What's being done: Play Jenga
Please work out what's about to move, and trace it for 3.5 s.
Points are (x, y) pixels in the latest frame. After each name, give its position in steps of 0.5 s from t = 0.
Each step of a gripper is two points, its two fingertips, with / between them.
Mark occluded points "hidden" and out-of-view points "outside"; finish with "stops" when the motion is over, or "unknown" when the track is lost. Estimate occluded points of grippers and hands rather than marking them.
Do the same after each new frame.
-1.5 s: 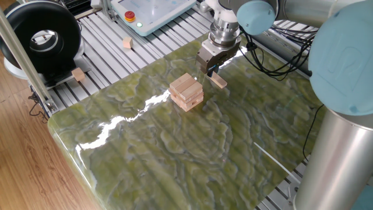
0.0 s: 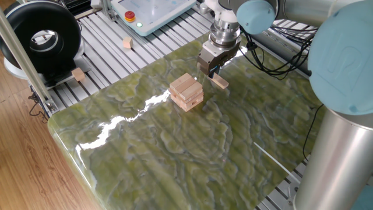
gripper: (211, 76)/(216, 73) (209, 77)/(218, 71) (210, 76)/(219, 70) (211, 72)/(220, 66) (210, 64)/(219, 58) (207, 52)/(212, 49) (203, 45)/(205, 44) (193, 49)/(195, 48)

